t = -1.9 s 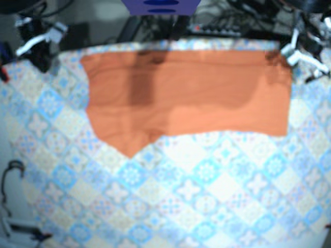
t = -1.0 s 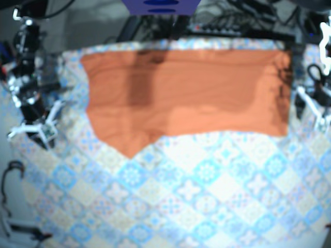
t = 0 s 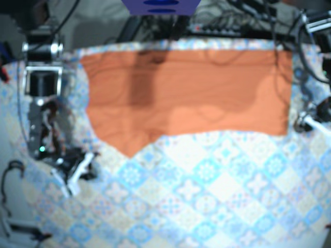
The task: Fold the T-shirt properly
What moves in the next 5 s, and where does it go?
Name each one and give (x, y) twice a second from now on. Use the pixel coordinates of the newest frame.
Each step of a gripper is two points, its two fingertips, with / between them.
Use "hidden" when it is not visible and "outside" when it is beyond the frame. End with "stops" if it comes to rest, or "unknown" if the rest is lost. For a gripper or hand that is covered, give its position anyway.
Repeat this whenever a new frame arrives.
robot's left gripper: (305, 120)/(291, 124) (303, 116)/(289, 121) (296, 113)/(281, 117) (294, 113)/(280, 117) stops
robot's right gripper: (99, 167)/(95, 169) (109, 151)/(102, 152) (122, 133)/(112, 140) (133, 134)/(122, 141) (131, 140)/(120, 147) (126, 140)/(115, 147) (123, 137)/(112, 143) (123, 138)/(112, 144) (126, 137)/(115, 143) (132, 133)/(121, 140) (129, 134)/(123, 138)

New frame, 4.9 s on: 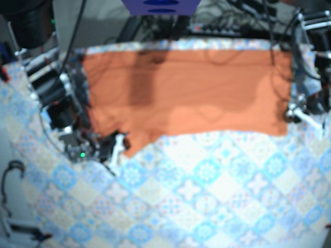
robot's left gripper: (294, 110)/(279, 114) (293, 109)/(279, 113) (290, 104)/(278, 112) (286, 125)/(277, 137) (284, 122)/(275, 134) (280, 124)/(270, 135) (273, 128)/(263, 139) (267, 128)/(266, 128) (266, 125)/(265, 125) (277, 115)/(277, 115) (277, 113)/(277, 113)
robot's right gripper: (130, 134)/(122, 138) (127, 135)/(125, 136) (127, 134)/(126, 135) (127, 134)/(126, 135) (127, 133)/(125, 134) (127, 132)/(126, 133) (127, 132)/(126, 133) (127, 132)/(126, 133) (131, 133)/(129, 134) (130, 131)/(129, 131) (111, 134)/(111, 134)

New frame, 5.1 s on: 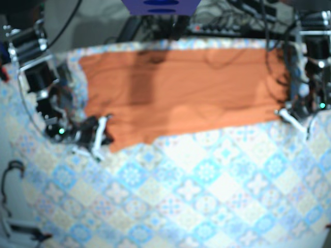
orange T-shirt: (182, 92) (181, 89) (179, 85) (178, 81) (178, 79) (178, 77) (178, 75) stops
robot's left gripper: (277, 114)/(277, 114) (276, 112)/(276, 112) (275, 106)/(275, 106) (274, 94)/(273, 94) (277, 90)/(277, 90) (278, 89)/(278, 89) (278, 90)/(278, 90) (279, 90)/(278, 90) (271, 89)/(270, 89) stops
robot's right gripper: (112, 135)/(112, 135) (105, 126)/(105, 126) (100, 118)/(99, 118) (89, 110)/(89, 111) (91, 100)/(90, 100) (90, 93)/(90, 93) (90, 86)/(90, 86) (99, 80)/(98, 80) (99, 76)/(99, 76) (102, 70)/(102, 70) (108, 68)/(108, 69)

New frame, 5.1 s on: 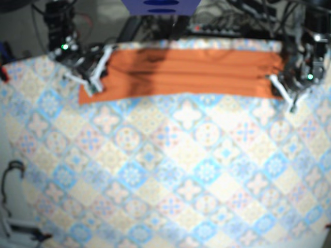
robot's left gripper: (271, 88)/(270, 88) (270, 87)/(270, 86) (270, 85)/(269, 85) (271, 81)/(271, 81) (273, 81)/(273, 81) (282, 82)/(273, 79) (290, 85)/(280, 83) (298, 88)/(288, 86) (298, 85)/(288, 83) (298, 85)/(288, 83) (313, 81)/(302, 79)
robot's right gripper: (108, 68)/(107, 68) (107, 64)/(106, 64) (110, 64)/(105, 66) (110, 64)/(105, 66) (110, 63)/(104, 66) (113, 62)/(102, 67) (114, 62)/(102, 67) (113, 62)/(102, 67) (114, 67)/(102, 73) (99, 77)/(87, 82) (76, 85)/(62, 88)

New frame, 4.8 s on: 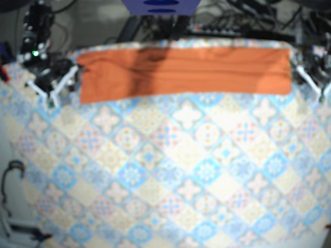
robot's left gripper: (301, 80)/(291, 78) (310, 73)/(300, 72) (297, 66)/(289, 68) (298, 61)/(291, 63) (298, 67)/(290, 70) (298, 69)/(285, 74) (285, 74)/(272, 77) (283, 71)/(269, 74) (279, 76)/(265, 78) (277, 76)/(263, 79) (276, 73)/(262, 75)
robot's right gripper: (78, 84)/(65, 88) (77, 85)/(63, 88) (77, 77)/(64, 82) (78, 76)/(65, 81) (69, 86)/(56, 87) stops

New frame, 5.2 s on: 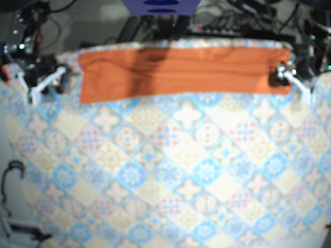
orange T-shirt: (183, 72) (183, 72) (183, 72) (183, 72) (183, 72) (179, 72) (175, 72) (169, 74) (164, 74) (160, 75) (156, 75)
robot's left gripper: (276, 71)/(262, 74) (277, 66)/(263, 67) (279, 65)/(264, 66) (278, 65)/(266, 65) (277, 64)/(270, 64) (274, 63)/(273, 63) (256, 60)/(255, 60) (250, 69)/(249, 69) (245, 73)/(244, 72) (217, 74)/(216, 73) (198, 80)/(197, 79)
robot's right gripper: (67, 86)/(55, 87) (67, 86)/(55, 86) (68, 83)/(55, 83) (67, 83)/(55, 83) (68, 83)/(55, 83) (68, 83)/(55, 83) (68, 78)/(55, 79) stops

